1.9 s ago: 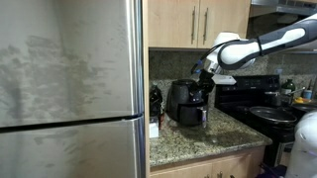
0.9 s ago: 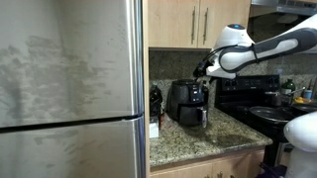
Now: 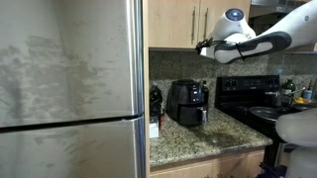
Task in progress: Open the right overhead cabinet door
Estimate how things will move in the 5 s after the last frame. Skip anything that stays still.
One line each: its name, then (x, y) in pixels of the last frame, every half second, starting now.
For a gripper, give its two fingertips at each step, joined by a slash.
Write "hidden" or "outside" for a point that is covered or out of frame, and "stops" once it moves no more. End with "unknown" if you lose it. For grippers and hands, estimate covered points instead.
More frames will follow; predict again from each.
gripper: (211, 56)/(198, 53) (224, 34)/(210, 30) (227, 29)/(213, 26) (230, 17)/(215, 15) (227, 18)/(212, 19) (224, 18)/(210, 21) (219, 22)/(205, 23) (215, 24)/(201, 25) (210, 24)/(202, 25) (208, 25)/(206, 25) (209, 24)/(207, 25)

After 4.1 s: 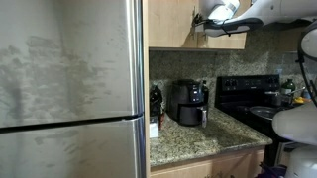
light wood cabinet door with metal handle: (223, 24) (224, 24) (225, 24) (226, 24) (229, 23) (233, 23) (236, 23) (240, 23) (241, 23) (246, 23) (252, 23)
gripper: (209, 24)/(202, 25) (208, 25)/(206, 25) (210, 24)/(208, 24) (216, 22)/(214, 23) (223, 20)/(221, 20) (228, 19)/(225, 19) (246, 16)/(243, 16) (245, 16)/(243, 16) (246, 16)/(243, 16) (255, 14)/(252, 14) (268, 13)/(265, 13)

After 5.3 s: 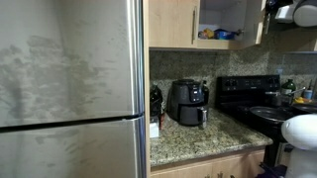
light wood cabinet door with metal handle: (254, 23) (257, 23) (258, 23) (266, 23) (275, 23) (279, 23) (277, 23) (275, 23) stops
gripper: (270, 13)/(267, 13) (275, 12)/(272, 12) (275, 12)/(273, 12) (279, 12)/(276, 12) outside outside outside outside outside outside (242, 3)/(229, 4)

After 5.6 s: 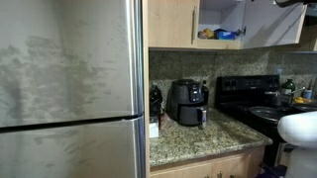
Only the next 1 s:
light wood cabinet door with metal handle: (273, 23) (279, 23) (281, 23)
gripper: outside outside (304, 10)/(282, 13)

